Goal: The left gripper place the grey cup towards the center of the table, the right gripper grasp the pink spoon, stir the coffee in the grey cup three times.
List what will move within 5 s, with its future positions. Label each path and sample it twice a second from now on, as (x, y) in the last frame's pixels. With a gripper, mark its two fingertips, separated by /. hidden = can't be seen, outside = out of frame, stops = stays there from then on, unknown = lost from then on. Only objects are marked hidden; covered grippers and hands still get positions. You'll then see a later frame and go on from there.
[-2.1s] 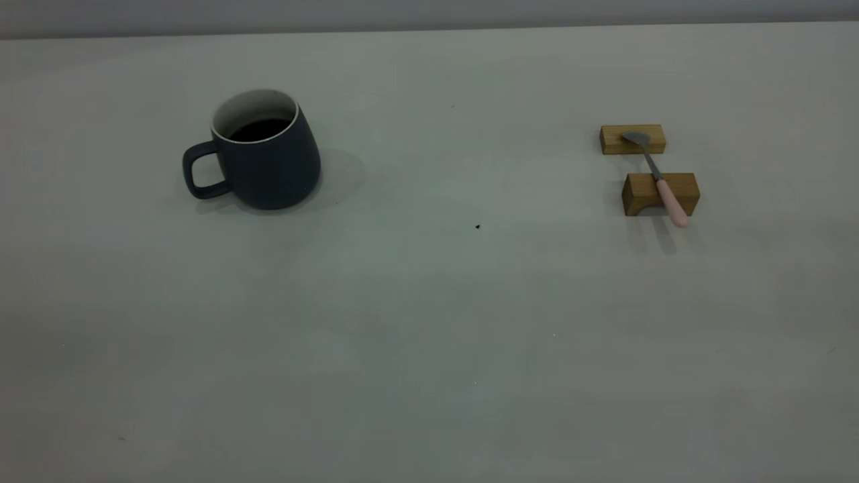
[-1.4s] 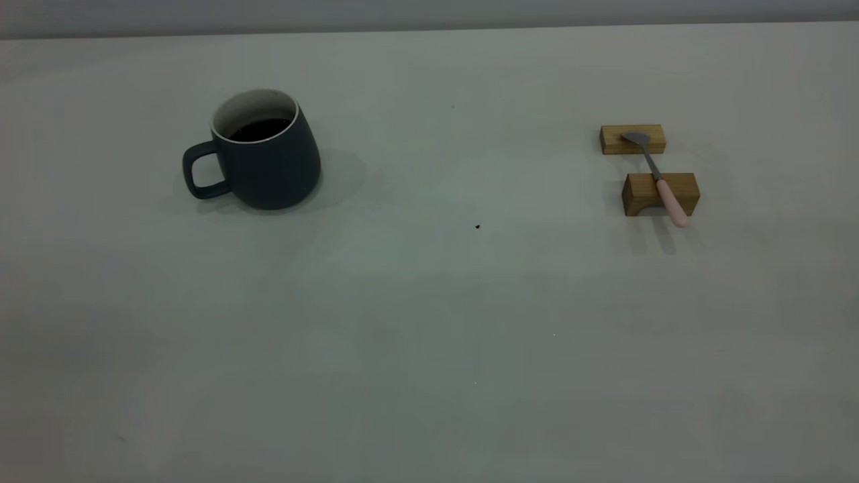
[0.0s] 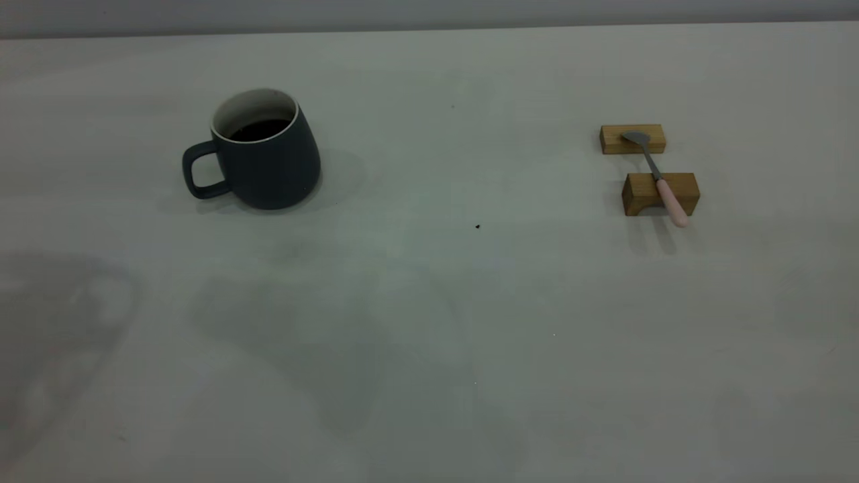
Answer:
grey cup with coffee: (260, 150) (260, 150) (260, 150) (269, 150) (333, 152) (400, 154) (413, 154) stops
robot's left gripper: outside (27, 76)/(68, 105) (142, 92)/(147, 128) (217, 113)/(204, 146) (310, 124)/(297, 159) (374, 121)/(366, 158) (249, 30)/(252, 65) outside outside outside outside

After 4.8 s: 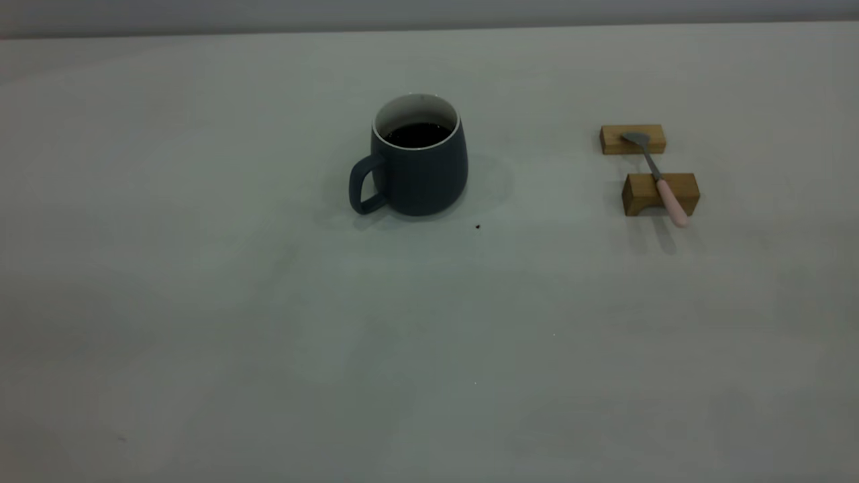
pink-handled spoon: (658, 178) (658, 178) (658, 178) (658, 178) (658, 178) (658, 178) (658, 178) (658, 178) (663, 179) (621, 149) (471, 64)
robot's right gripper: outside outside outside outside outside (661, 106)/(715, 103) (650, 163)/(708, 161) (655, 187)/(713, 184) (649, 228)/(703, 227) (672, 217)/(684, 217) (477, 74)/(489, 84)

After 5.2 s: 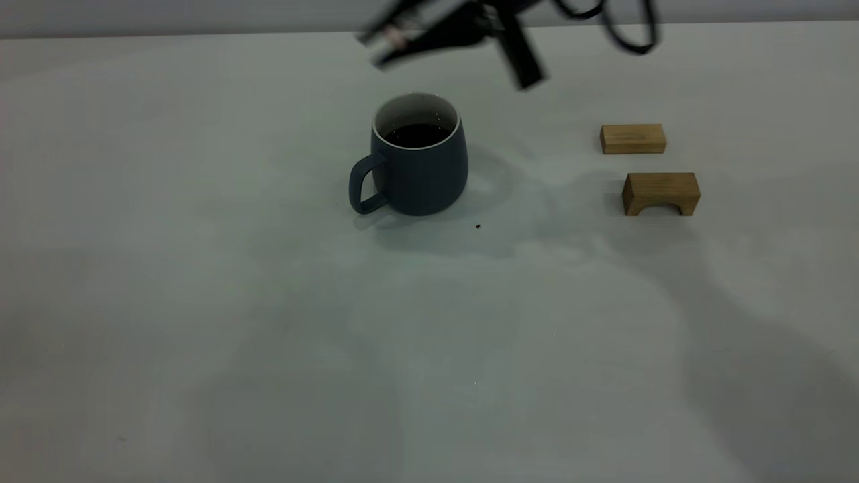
pink-handled spoon: (411, 30) (392, 11) (390, 39) (387, 75) (393, 107) (416, 124) (389, 117) (392, 117) (396, 115) (401, 106) (409, 118)
robot's right gripper: (369, 34)/(379, 50) outside (348, 25)/(346, 36) (366, 71)/(364, 82) (350, 57)/(349, 68) (375, 94)/(374, 104) (347, 72)/(346, 83) (390, 83)/(390, 94) (341, 64)/(340, 75) (354, 56)/(354, 68) (368, 79)/(370, 91)

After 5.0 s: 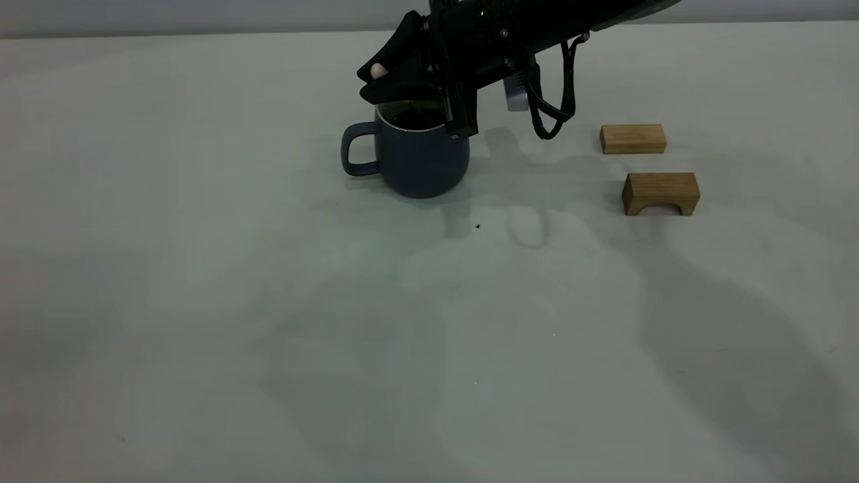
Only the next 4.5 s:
pink-handled spoon: (409, 118) (408, 126) (410, 133) (419, 138) stops
robot's right gripper: (368, 79)/(370, 91) (352, 71)/(354, 84) (346, 58)/(352, 96) (371, 83)/(393, 119) (539, 9)/(575, 16) outside outside outside outside outside

